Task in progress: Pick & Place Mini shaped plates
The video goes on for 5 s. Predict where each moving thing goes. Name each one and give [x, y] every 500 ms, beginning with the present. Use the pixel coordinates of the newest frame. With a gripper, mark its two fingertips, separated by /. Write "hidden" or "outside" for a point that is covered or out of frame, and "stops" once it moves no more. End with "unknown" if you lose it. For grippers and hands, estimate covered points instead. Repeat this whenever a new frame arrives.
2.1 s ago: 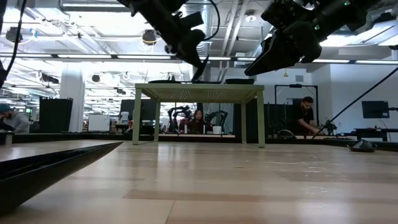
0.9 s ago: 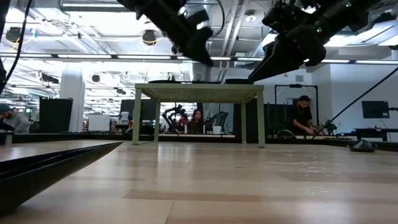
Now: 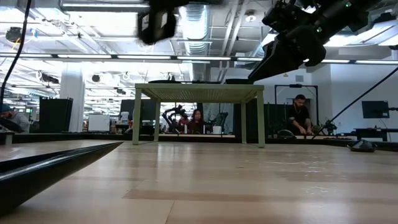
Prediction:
black leaf-shaped mini plate: [39, 172] [39, 172] [40, 173] [42, 174] [62, 162] [122, 71] [189, 46] [201, 68] [201, 76] [200, 79] [200, 82]
robot's left gripper: [223, 2]/outside [58, 115]/[62, 98] outside outside outside [115, 59]/[115, 59] [187, 46]/[187, 46] [196, 76]/[196, 76] [197, 78]/[197, 78] [196, 79]/[196, 80] [212, 64]/[212, 66]

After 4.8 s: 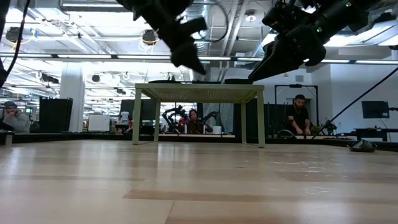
black leaf-shaped mini plate: [362, 146] [362, 146] [362, 146] [362, 146] [362, 146] [362, 146] [362, 146] [362, 146] [351, 141] [245, 73] [206, 48]
robot's left gripper: [204, 71]/[205, 73] [207, 62]/[207, 63] [169, 79]/[168, 80] [144, 66]/[143, 65] [138, 68]/[137, 66] [139, 66]/[139, 64] [139, 66]/[139, 64] [139, 66]/[139, 64] [139, 66]/[139, 64] [141, 64]/[140, 62] [143, 62]/[142, 60]
robot's right gripper: [251, 78]/[249, 77] [263, 79]/[258, 79] [346, 109]/[337, 107] [388, 128]/[376, 125] [387, 147]/[378, 142] [367, 143]/[360, 139] [379, 153]/[371, 150] [368, 155]/[368, 154] [355, 142]/[355, 142] [250, 69]/[250, 69] [200, 42]/[200, 42]

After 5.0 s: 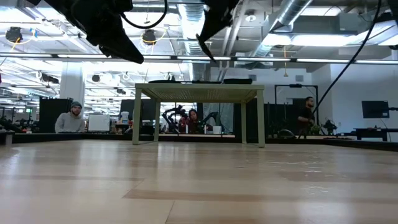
black leaf-shaped mini plate: [206, 48] [205, 73] [209, 66] [208, 41] [207, 41] [214, 88] [221, 136] [217, 146] [213, 146] stops
robot's left gripper: [143, 62]/[142, 60] [144, 60]/[144, 58] [144, 60]/[144, 58] [145, 59]/[145, 56] [138, 21]/[134, 14] [133, 15]/[129, 7] [134, 12]/[130, 4] [135, 12]/[130, 4] [135, 12]/[130, 4] [135, 10]/[131, 2] [136, 9]/[132, 1]
robot's right gripper: [200, 42]/[200, 42] [202, 74]/[202, 74] [205, 74]/[205, 74] [193, 32]/[193, 32] [209, 23]/[209, 23] [191, 106]/[192, 107] [199, 135]/[199, 136] [193, 134]/[197, 135] [234, 115]/[233, 117] [231, 119]/[227, 117] [240, 138]/[236, 135]

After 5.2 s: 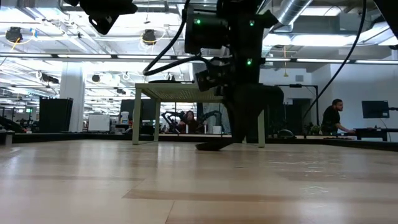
black leaf-shaped mini plate: [213, 146] [211, 146] [209, 139] [199, 115] [203, 91] [207, 66] [205, 76] [203, 81] stops
robot's right gripper: [238, 142]/[234, 139] [231, 142]/[228, 139] [231, 143]/[231, 143] [216, 102]/[216, 102] [206, 49]/[206, 49] [212, 62]/[212, 62] [209, 73]/[209, 73] [205, 72]/[207, 73] [200, 65]/[203, 66] [224, 11]/[224, 15] [330, 5]/[322, 15]

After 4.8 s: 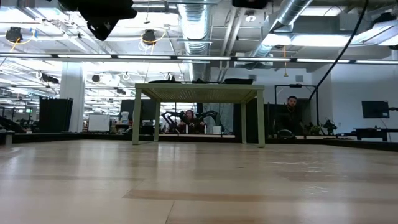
black leaf-shaped mini plate: hidden hidden hidden hidden [375, 165] [277, 157] [231, 151] [231, 151] [229, 151] [227, 151] [226, 150]
robot's left gripper: [135, 14]/[131, 5] outside outside outside outside outside outside outside stops
robot's right gripper: outside/[269, 2] outside [393, 50]/[375, 60] outside [378, 172]/[375, 172] [262, 155]/[263, 156] [246, 137]/[248, 141] [262, 146]/[263, 146] [246, 130]/[246, 131] [244, 133]/[244, 133] [267, 128]/[267, 128]

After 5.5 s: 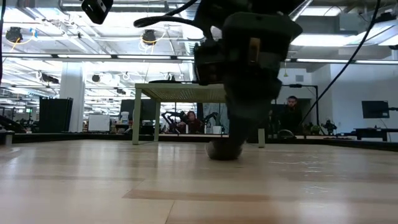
black leaf-shaped mini plate: [225, 149] [224, 150] [223, 150] [225, 141] [229, 118] [234, 96] [211, 45] [196, 68] [197, 72] [199, 76] [200, 79]
robot's right gripper: [232, 144]/[232, 144] [226, 118]/[226, 118] [227, 134]/[222, 135] [239, 149]/[231, 149] [228, 157]/[225, 157] [240, 100]/[240, 100] [214, 48]/[213, 48] [199, 72]/[199, 71] [202, 77]/[202, 77] stops

